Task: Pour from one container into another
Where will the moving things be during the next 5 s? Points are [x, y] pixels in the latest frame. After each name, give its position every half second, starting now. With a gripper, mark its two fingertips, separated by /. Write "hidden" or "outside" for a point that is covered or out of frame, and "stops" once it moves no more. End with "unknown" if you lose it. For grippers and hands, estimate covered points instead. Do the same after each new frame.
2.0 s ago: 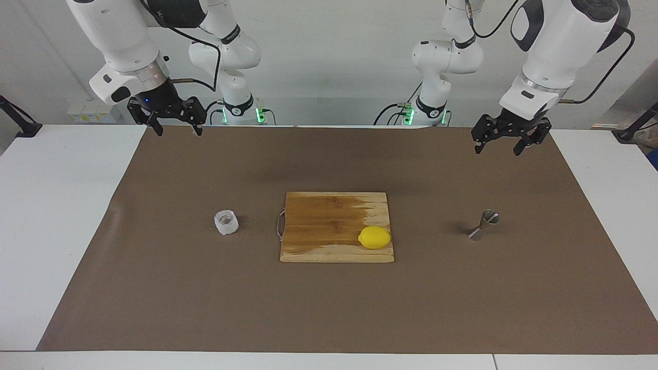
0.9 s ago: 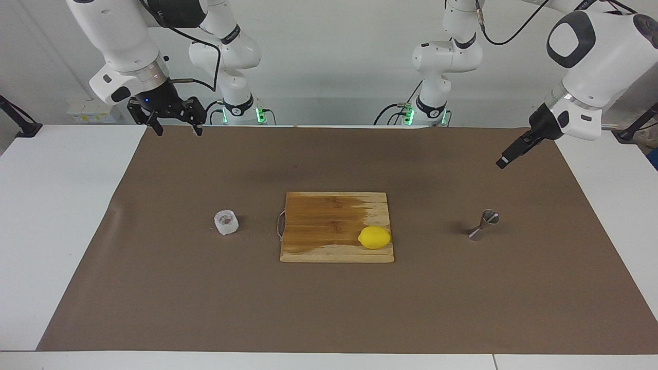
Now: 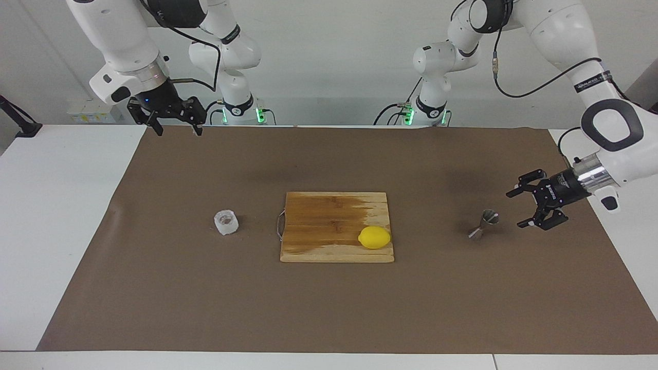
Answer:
metal jigger: [484, 224] [484, 224] [484, 224] [484, 224] [485, 222] [452, 211] [392, 202] [349, 197] [342, 200] [336, 204] [333, 204]
robot's left gripper: [521, 227]/[510, 199] [520, 249]/[504, 221] [497, 241]/[483, 215] [487, 239]/[474, 214] [484, 231]/[480, 223] [462, 222]/[459, 214] [395, 214]/[393, 206] [340, 204]/[338, 197] [345, 212]/[341, 205] [337, 213]/[332, 208] [335, 215]/[328, 207]

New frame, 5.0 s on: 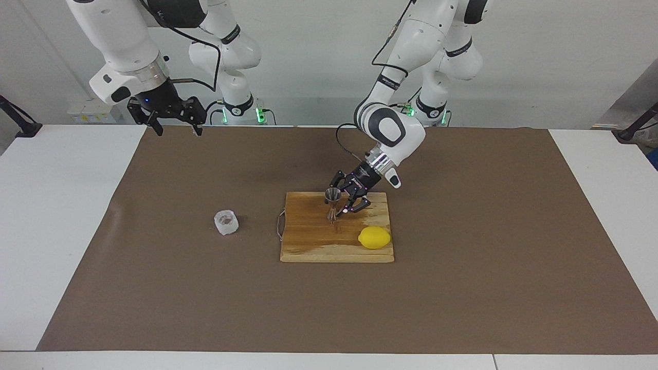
small clear glass cup: [226, 222] [226, 222] [226, 222] [226, 222] [226, 222] [226, 222] [226, 222] [226, 222] [226, 222] [227, 222] [251, 210]
robot's left gripper: [335, 216]/[327, 206] [347, 217]/[332, 199] [346, 211]/[336, 196] [335, 197]/[327, 182] [329, 191]/[327, 180] [340, 196]/[345, 189] [382, 202]/[404, 198] [452, 187]/[481, 186] [495, 154]/[529, 156] [508, 137]/[545, 139] [505, 138]/[542, 141]
robot's right gripper: [162, 132]/[199, 132] [162, 132]/[199, 132] [162, 132]/[199, 132] [165, 129]/[202, 127] [162, 144]/[197, 129] [168, 163]/[192, 139] [185, 207]/[197, 181] [213, 232]/[220, 208] [224, 237]/[230, 213] [235, 234]/[237, 219] [248, 227]/[249, 220]

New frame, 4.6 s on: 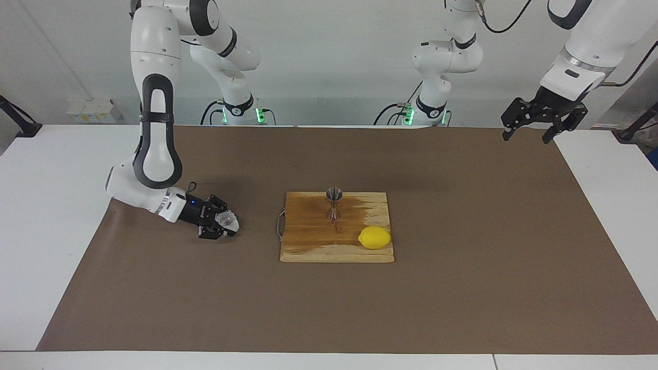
small clear glass cup: [227, 222] [257, 207] [288, 193] [308, 190] [322, 186] [326, 184] [327, 184] [327, 184] [305, 186] [264, 190] [237, 208]
robot's left gripper: [507, 138]/[544, 141] [505, 138]/[542, 141] [526, 137]/[561, 137] stops
robot's right gripper: [236, 233]/[238, 221] [256, 222]/[258, 215] [298, 205]/[299, 197] [322, 202]/[324, 196] [327, 199]/[328, 193] [328, 199]/[329, 193] [328, 199]/[328, 193] [328, 199]/[329, 194] [329, 196]/[329, 191] [278, 203]/[279, 198] [249, 217]/[250, 212]

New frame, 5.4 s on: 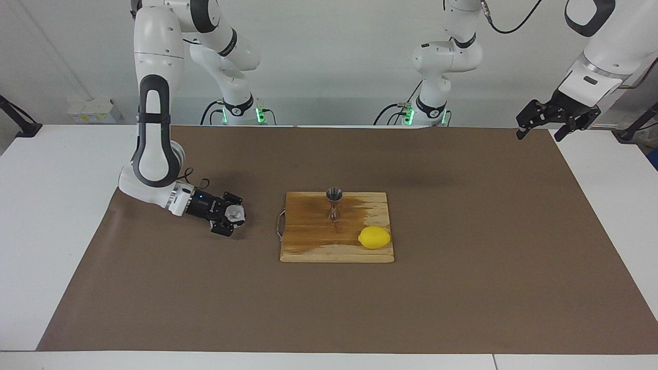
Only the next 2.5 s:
robot's right gripper: [249, 225]/[250, 219] [237, 231]/[243, 211] [204, 226]/[210, 203] [174, 208]/[187, 182] [184, 200]/[208, 182] [204, 185]/[233, 182]

